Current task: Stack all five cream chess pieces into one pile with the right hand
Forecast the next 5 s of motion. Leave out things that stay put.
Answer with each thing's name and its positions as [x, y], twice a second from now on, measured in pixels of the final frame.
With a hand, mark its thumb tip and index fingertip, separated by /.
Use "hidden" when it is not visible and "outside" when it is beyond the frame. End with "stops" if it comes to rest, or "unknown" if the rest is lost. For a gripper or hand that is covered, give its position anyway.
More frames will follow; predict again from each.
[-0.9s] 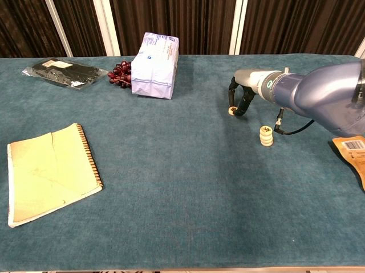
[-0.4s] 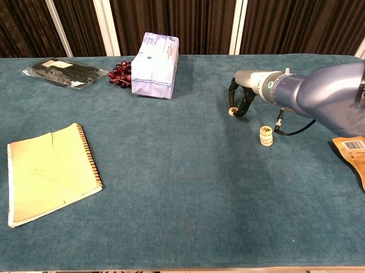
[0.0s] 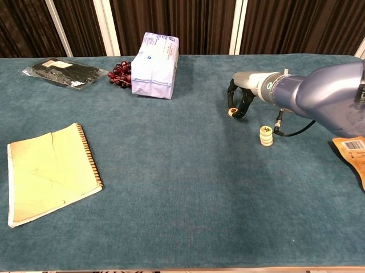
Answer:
cream round chess piece: [233, 112] [234, 113] [238, 104] [253, 97] [279, 121] [275, 125] [268, 127] stops
right robot hand: [234, 115]/[231, 107] [234, 117]/[232, 108] [238, 107]/[235, 99] [254, 102]/[249, 93] [282, 127]/[273, 117] [278, 131]/[270, 121] [270, 133]/[263, 122] [270, 133]/[263, 123] [270, 133]/[261, 122] [271, 133]/[260, 120] [274, 124]/[261, 111]

